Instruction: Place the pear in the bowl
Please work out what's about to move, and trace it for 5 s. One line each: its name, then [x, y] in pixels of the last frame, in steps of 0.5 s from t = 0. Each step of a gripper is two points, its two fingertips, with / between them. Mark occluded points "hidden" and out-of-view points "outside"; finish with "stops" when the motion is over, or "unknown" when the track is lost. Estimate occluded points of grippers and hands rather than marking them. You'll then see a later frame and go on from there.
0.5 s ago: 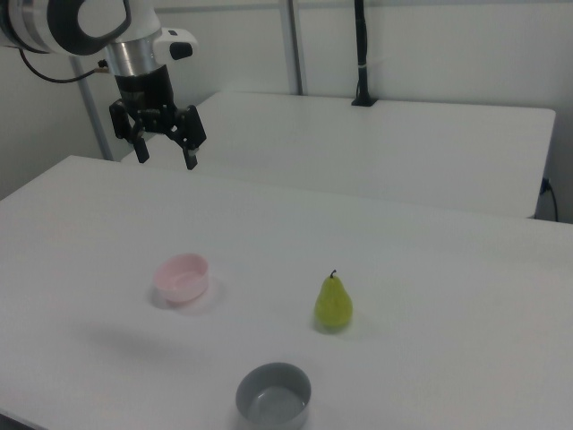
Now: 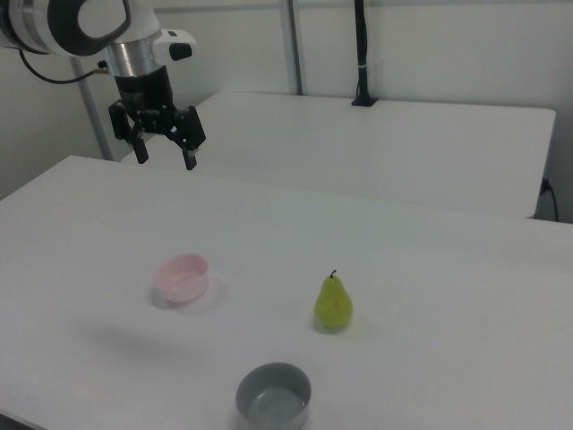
green pear: [333, 304] [333, 304] [333, 304] [333, 304] [333, 304] [333, 304] [333, 304] [332, 302] [316, 275] [300, 248] [270, 221]
gripper: [191, 168]/[147, 162] [191, 168]/[147, 162] [205, 168]/[156, 170] [246, 179]/[196, 180] [296, 201]/[249, 200] [329, 241]/[286, 234] [350, 280]/[309, 271] [349, 304]/[311, 296] [345, 303]/[317, 296] [324, 265]/[295, 259] [293, 222]/[262, 217]

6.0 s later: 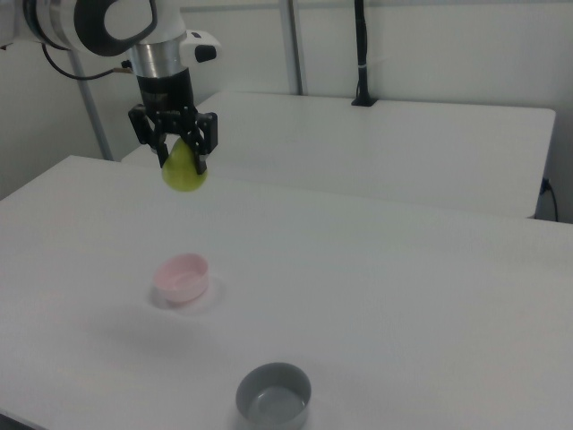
green pear: [184, 166] [157, 176] [162, 209] [169, 243] [174, 263] [177, 268] [180, 269] stops
gripper: [203, 172]/[170, 168] [173, 181]/[142, 175] [174, 222]/[145, 217] [184, 248]/[157, 245] [188, 266]/[162, 263] [192, 270]/[165, 267] [193, 259]/[156, 253] [189, 205]/[150, 197] [194, 172]/[154, 163] [214, 162]/[171, 155] [217, 161]/[173, 156]

